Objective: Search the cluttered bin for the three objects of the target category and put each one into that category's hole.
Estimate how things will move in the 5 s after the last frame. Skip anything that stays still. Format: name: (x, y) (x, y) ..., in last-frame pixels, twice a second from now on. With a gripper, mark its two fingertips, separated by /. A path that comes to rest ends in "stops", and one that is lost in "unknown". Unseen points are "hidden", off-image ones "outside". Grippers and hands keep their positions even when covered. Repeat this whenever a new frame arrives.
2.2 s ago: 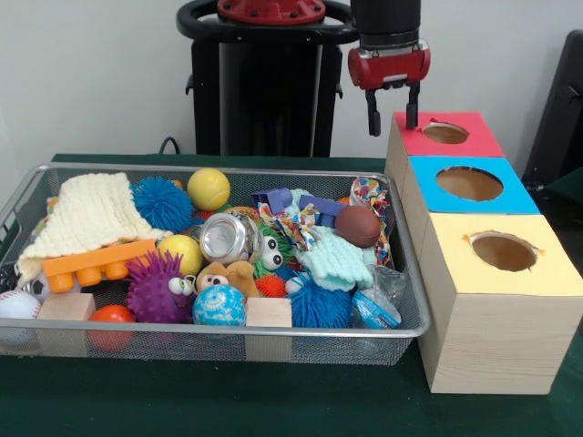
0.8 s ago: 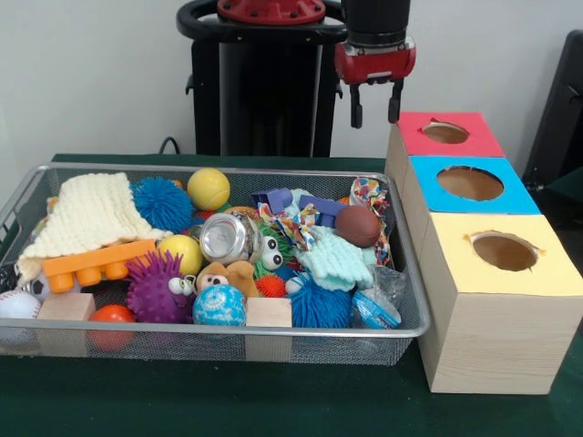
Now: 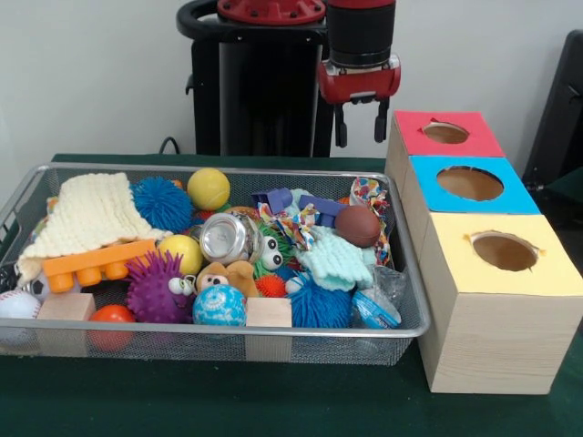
gripper: (372, 141)/(344, 146) (372, 157)/(345, 162) (379, 172)/(352, 177) (386, 186)/(359, 191) (388, 206)/(360, 210) (388, 206)/(359, 209) (388, 206)/(359, 209) (390, 212)/(361, 215) (393, 206)/(363, 209) (391, 213)/(357, 216) (379, 223)/(344, 225)

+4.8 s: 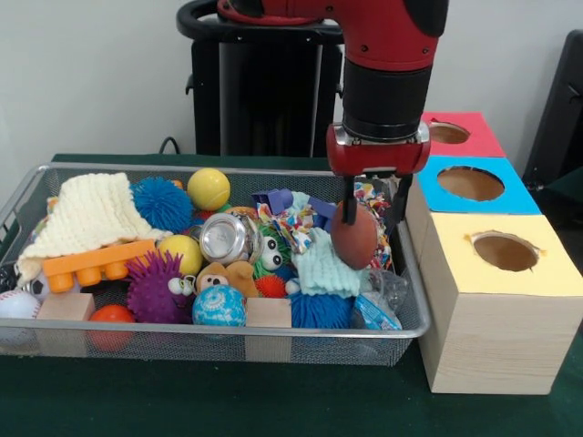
gripper: (384, 221)/(349, 223) (372, 225)/(338, 227) (372, 231)/(338, 233) (389, 252)/(356, 254) (404, 262)/(371, 264) (403, 265)/(370, 268) (401, 268)/(367, 270) (400, 268)/(367, 270) (400, 268)/(366, 271) (396, 269)/(362, 272) (400, 277)/(366, 279)

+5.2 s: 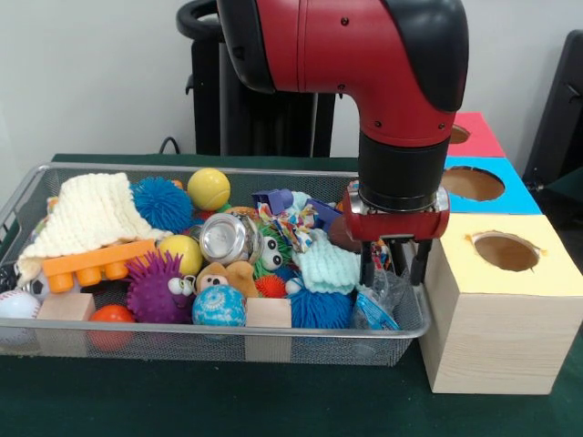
gripper: (403, 283)/(367, 285) (409, 296)/(372, 298) (406, 302)/(369, 303) (381, 305)/(345, 305) (358, 303)/(323, 301) (361, 299)/(326, 296) (391, 279)/(357, 277) (393, 275)/(359, 270) (388, 285)/(353, 280) (384, 285)/(350, 279) (381, 288)/(348, 282)

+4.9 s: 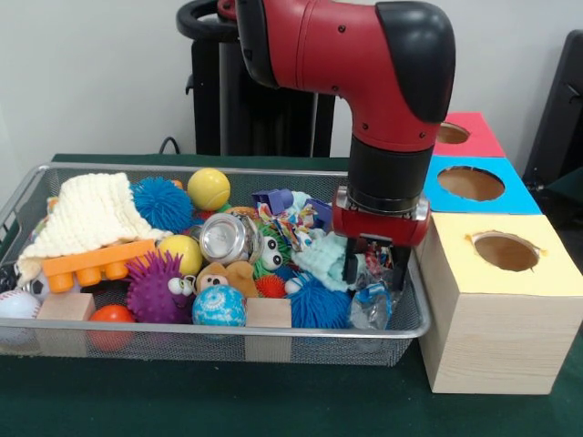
crushed clear plastic bottle with blue label: (374, 305) (370, 308) (366, 309) (365, 311) (368, 307) (378, 285) (391, 250) (398, 237) (410, 219) (426, 194) (425, 188)
gripper: (382, 287)/(348, 281) (380, 292)/(346, 286) (375, 303)/(342, 297) (364, 304)/(349, 301) (364, 303)/(349, 301) (376, 273)/(361, 271) (397, 231)/(380, 229) (393, 231)/(376, 229) (412, 209)/(395, 207) (430, 183)/(414, 181) (423, 177)/(408, 175)

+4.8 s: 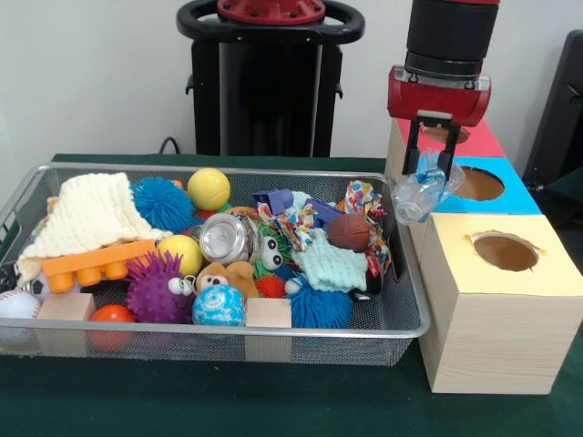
crushed clear plastic bottle with blue label: (427, 188) (423, 189) (438, 186) (452, 173) (471, 150) (479, 147) (464, 151) (440, 167) (445, 170) (458, 169) (463, 169)
gripper: (425, 178)/(409, 176) (422, 179)/(406, 177) (437, 176)/(421, 174) (451, 162)/(435, 160) (471, 138)/(454, 137) (479, 136)/(462, 134) (463, 140)/(447, 138) (433, 161)/(418, 159) (444, 162)/(428, 160) (458, 160)/(443, 158) (460, 161)/(445, 159)

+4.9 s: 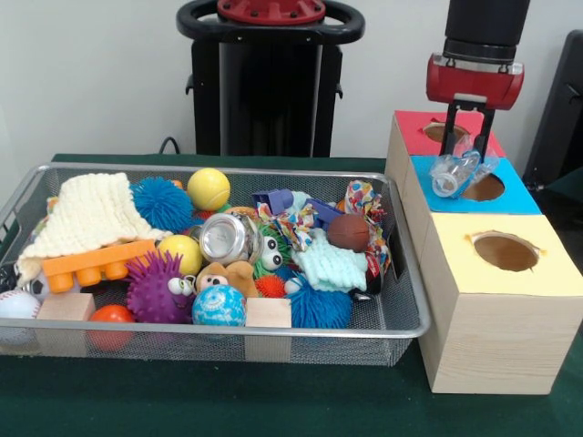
gripper: (460, 161)/(445, 159) (460, 162)/(445, 160) (464, 163)/(441, 159) (469, 164)/(435, 158) (470, 163)/(436, 158) (472, 144)/(438, 138) (469, 115)/(436, 109) (460, 113)/(425, 107) (392, 145)/(357, 138) (341, 175)/(306, 167) (309, 173)/(278, 167)

